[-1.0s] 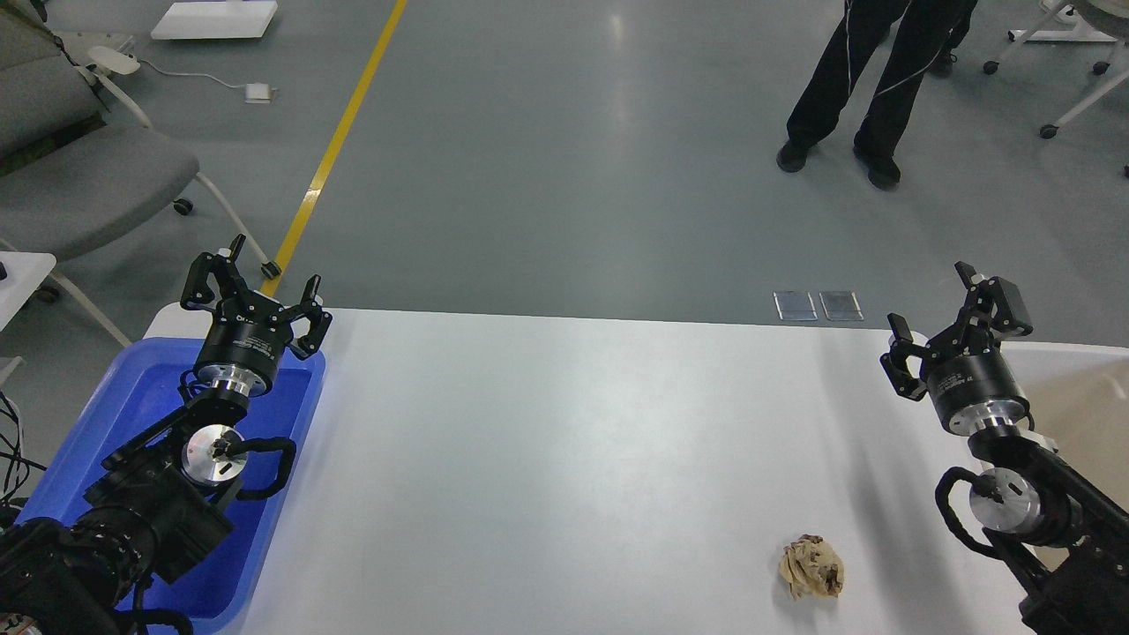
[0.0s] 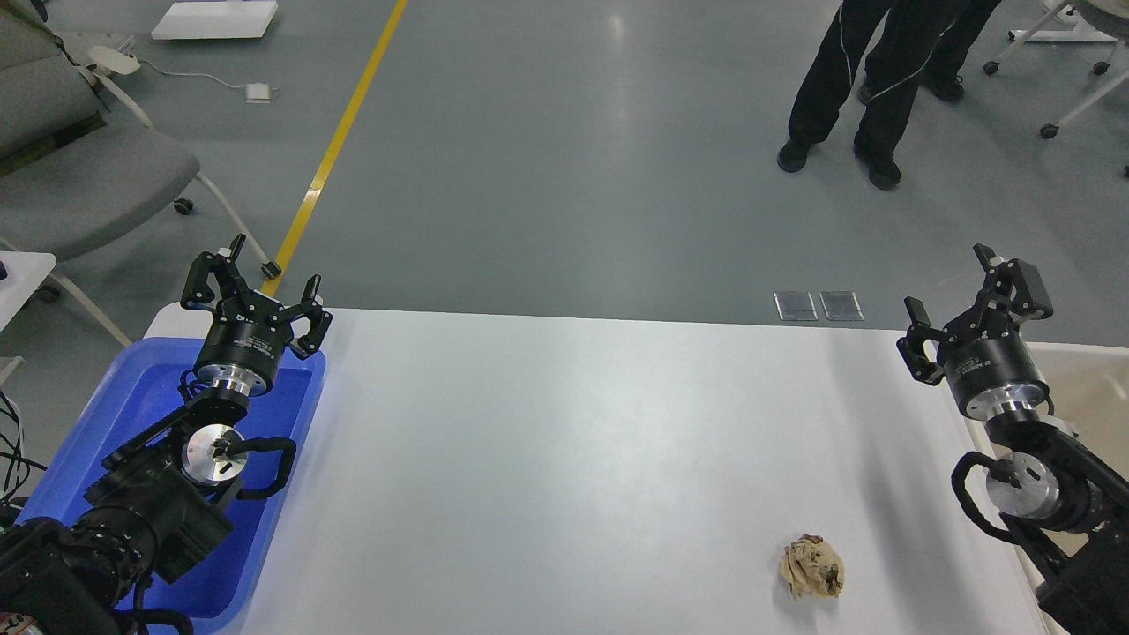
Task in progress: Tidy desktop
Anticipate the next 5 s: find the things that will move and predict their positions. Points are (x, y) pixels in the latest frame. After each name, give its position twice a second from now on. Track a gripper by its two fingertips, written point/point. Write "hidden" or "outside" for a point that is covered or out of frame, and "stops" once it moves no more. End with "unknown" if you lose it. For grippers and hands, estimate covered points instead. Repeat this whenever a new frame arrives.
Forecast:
crumpled brown paper ball: (812, 566) (812, 566) (812, 566) (812, 566) (812, 567) (818, 573) (824, 575) (830, 570) (854, 534) (912, 426) (977, 319)
robot's right gripper: (1000, 247)/(933, 294) (986, 193)/(947, 263) (859, 254)/(898, 301) (777, 376)/(837, 376) (754, 513)/(809, 489) (749, 560)/(802, 534) (762, 569)/(813, 541) (798, 557)/(798, 557) (826, 517)/(826, 517) (877, 404)/(877, 404) (936, 290)/(936, 290)

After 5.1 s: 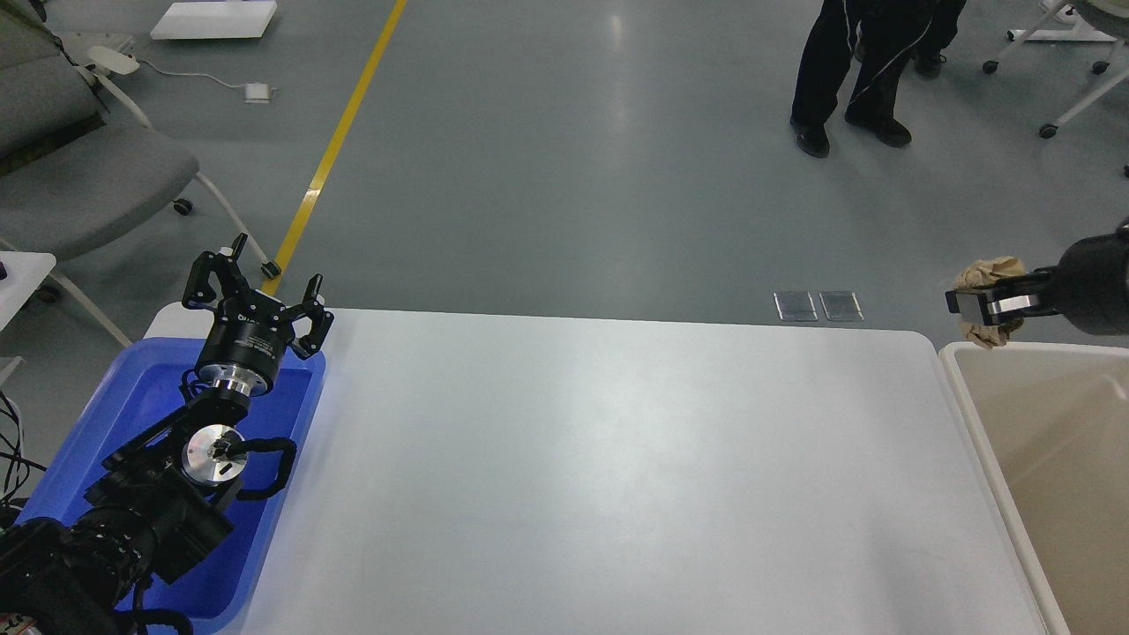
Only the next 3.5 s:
crumpled brown paper ball: (990, 300) (1066, 335) (1120, 389) (1112, 443) (1119, 487) (1117, 490) (1018, 512) hidden
robot's right gripper: (943, 284)/(943, 284) (1073, 285)/(1073, 285) (1127, 349)/(1127, 349) (1125, 426)/(1125, 426) outside outside outside outside

